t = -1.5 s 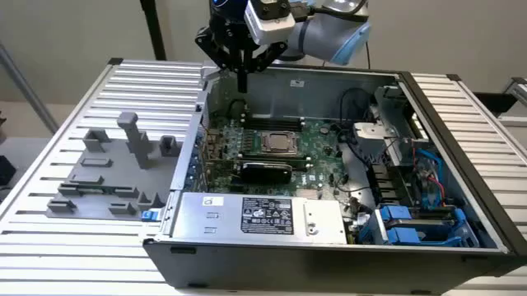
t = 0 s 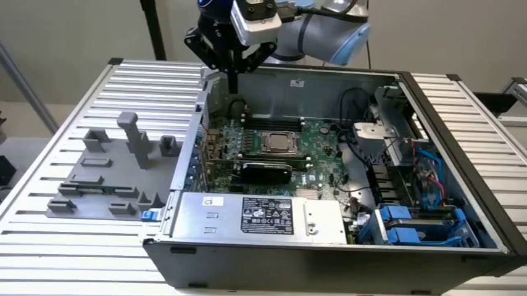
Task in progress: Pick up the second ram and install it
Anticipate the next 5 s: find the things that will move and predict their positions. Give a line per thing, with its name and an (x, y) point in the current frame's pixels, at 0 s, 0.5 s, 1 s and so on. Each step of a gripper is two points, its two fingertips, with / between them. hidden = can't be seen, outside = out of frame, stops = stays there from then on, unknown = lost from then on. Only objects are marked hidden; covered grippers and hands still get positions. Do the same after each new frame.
gripper: (236, 91)/(236, 91) (222, 93)/(222, 93) (207, 94)/(207, 94) (192, 96)/(192, 96) (177, 98)/(177, 98) (161, 99)/(161, 99) (146, 101)/(146, 101) (131, 103)/(131, 103) (117, 107)/(117, 107) (104, 110)/(104, 110) (91, 114)/(91, 114)

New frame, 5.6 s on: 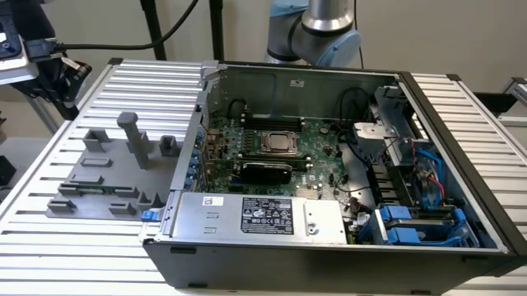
gripper: (75, 117)/(75, 117) (72, 118)/(72, 118) (72, 118)/(72, 118) (72, 118)/(72, 118) (73, 118)/(73, 118) (73, 119)/(73, 119) (74, 121)/(74, 121) (75, 123)/(75, 123) (75, 125)/(75, 125) (76, 127)/(76, 127) (77, 130)/(77, 130)

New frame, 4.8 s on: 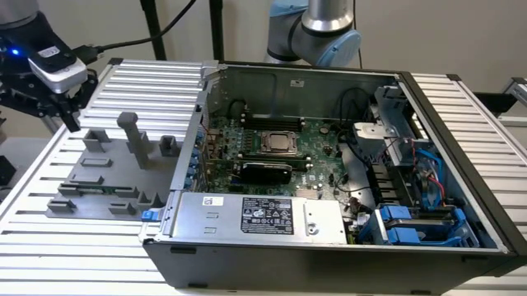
gripper: (77, 129)/(77, 129) (77, 131)/(77, 131) (78, 133)/(78, 133) (79, 135)/(79, 135) (79, 137)/(79, 137) (80, 139)/(80, 139) (81, 141)/(81, 141) (82, 143)/(82, 143) (82, 145)/(82, 145) stops

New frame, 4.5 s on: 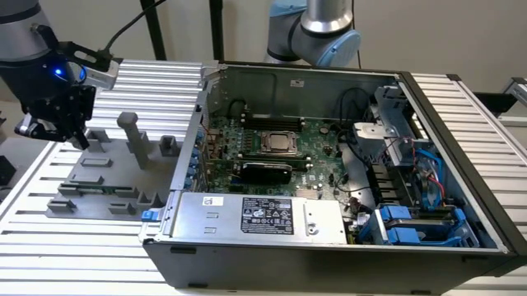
gripper: (83, 147)/(83, 147) (84, 149)/(84, 149) (85, 151)/(85, 151) (86, 152)/(86, 152) (87, 154)/(87, 154) (88, 159)/(88, 159) (91, 164)/(91, 164) (98, 144)/(80, 181) (99, 146)/(82, 183) (101, 149)/(83, 187) (102, 153)/(84, 190)

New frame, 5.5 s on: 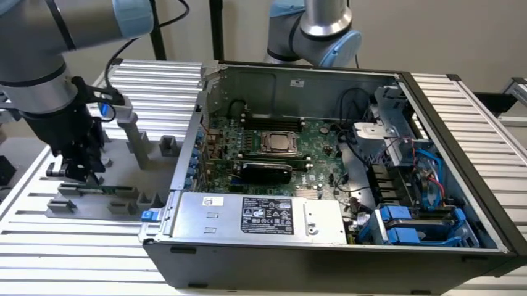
gripper: (104, 156)/(85, 193) (105, 159)/(87, 197) (106, 163)/(88, 200) (106, 165)/(89, 202) (107, 166)/(89, 203) (108, 168)/(90, 205) (108, 168)/(90, 205) (109, 168)/(90, 205) (109, 168)/(90, 205) (109, 168)/(91, 205) (103, 190)/(103, 190)

